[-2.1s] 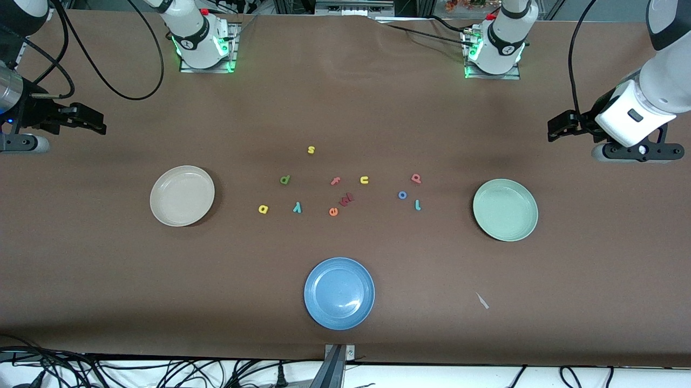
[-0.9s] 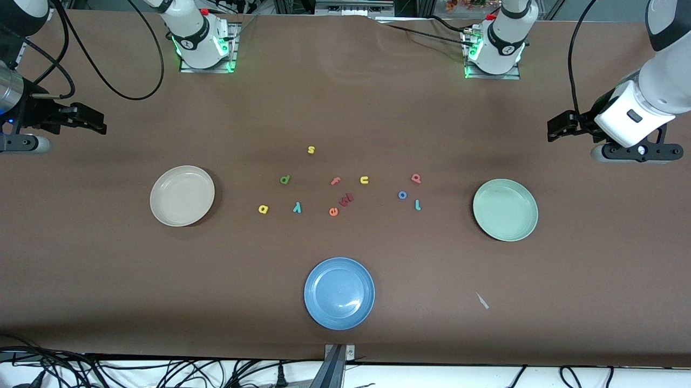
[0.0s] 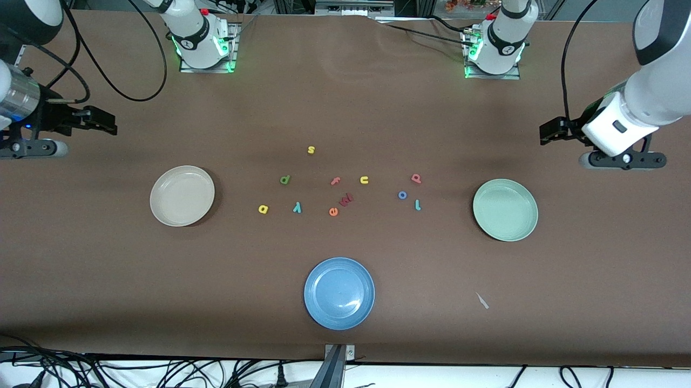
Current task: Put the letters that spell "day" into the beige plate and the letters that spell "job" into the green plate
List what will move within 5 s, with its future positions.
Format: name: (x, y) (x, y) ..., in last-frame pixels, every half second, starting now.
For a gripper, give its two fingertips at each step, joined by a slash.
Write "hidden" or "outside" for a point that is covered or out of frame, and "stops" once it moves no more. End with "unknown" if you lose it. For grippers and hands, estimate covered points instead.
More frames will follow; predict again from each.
robot's left gripper: (542, 141)/(582, 142) (493, 167)/(530, 166) (440, 191)/(473, 190) (409, 197)/(437, 199) (409, 204)/(425, 205) (411, 204)/(424, 205) (410, 205)/(422, 205) (414, 205)/(418, 205) (416, 203)/(420, 203) (450, 207)/(453, 207) (490, 214)/(493, 215)
robot's right gripper: (73, 132)/(115, 131) (122, 141)/(160, 142) (190, 177)/(223, 183) (227, 197)/(256, 204) (244, 202)/(271, 209) (247, 206)/(273, 213) (251, 207)/(271, 213) (253, 208)/(271, 213) (256, 209)/(269, 213) (260, 210)/(267, 213) (232, 207)/(241, 208)

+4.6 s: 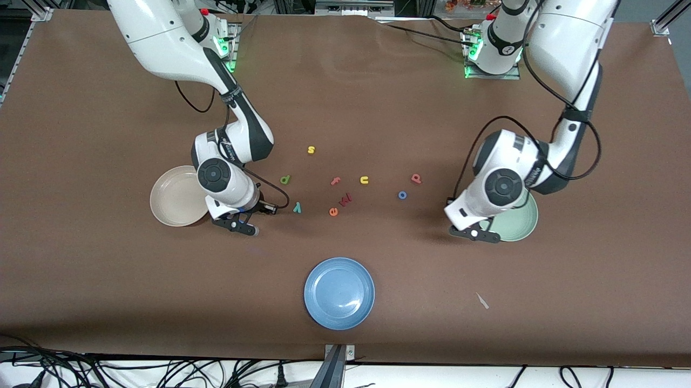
robot's left gripper: (462, 210)/(466, 210) (489, 213)/(492, 214) (486, 216)/(491, 218) (481, 207)/(507, 216) (447, 192)/(479, 193) (428, 187)/(454, 174) (410, 187)/(427, 167) (408, 185)/(420, 169) (411, 183)/(419, 170) (414, 180)/(418, 175) (412, 182)/(416, 176)
robot's right gripper: (259, 210)/(267, 212) (222, 204)/(231, 205) (188, 197)/(197, 195) (180, 199)/(200, 195) (219, 187)/(247, 191) (248, 182)/(274, 190) (268, 180)/(293, 190) (274, 178)/(297, 189) (278, 180)/(293, 187) (283, 183)/(290, 186) (280, 184)/(288, 187)

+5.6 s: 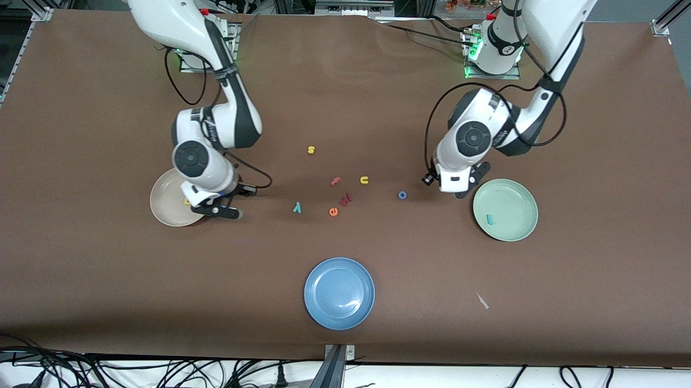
robot's left gripper: (431, 174)/(436, 169) (474, 182)/(480, 178) (499, 187)/(506, 185) (493, 192)/(501, 190) (484, 197)/(511, 192) (452, 195)/(479, 187) (404, 187)/(429, 178) (395, 190)/(412, 182) (397, 194)/(413, 187) (394, 197)/(409, 190) (398, 196)/(404, 193)
robot's right gripper: (235, 193)/(244, 194) (189, 193)/(198, 193) (180, 195)/(207, 194) (227, 201)/(256, 200) (261, 209)/(289, 209) (279, 214)/(307, 215) (283, 213)/(307, 216) (287, 209)/(308, 212) (292, 211)/(300, 212) (288, 209)/(295, 210) (235, 206)/(243, 208)

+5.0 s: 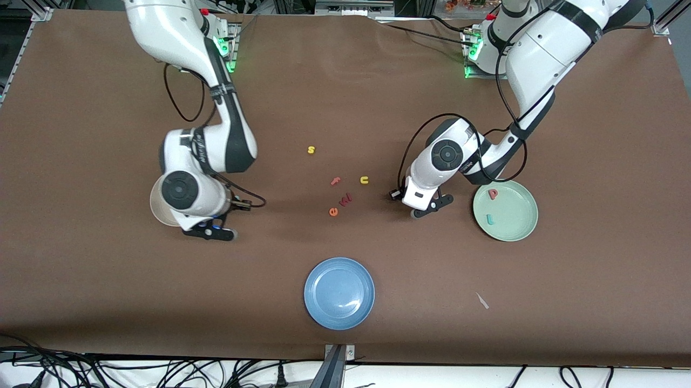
robot's left gripper: (398, 196)/(404, 193) (410, 201)/(417, 198) (456, 210)/(464, 209) (509, 213)/(517, 215) (509, 205)/(517, 208) (509, 205)/(532, 213) (528, 189)/(563, 203) (545, 180)/(584, 195) (548, 174)/(591, 189) (566, 152)/(613, 162) (569, 143)/(613, 151)
robot's right gripper: (230, 204)/(238, 206) (181, 190)/(189, 191) (159, 191)/(183, 192) (177, 184)/(209, 187) (183, 180)/(215, 184) (149, 167)/(183, 168) (103, 138)/(143, 137) (81, 125)/(122, 123) (70, 125)/(112, 124) stops

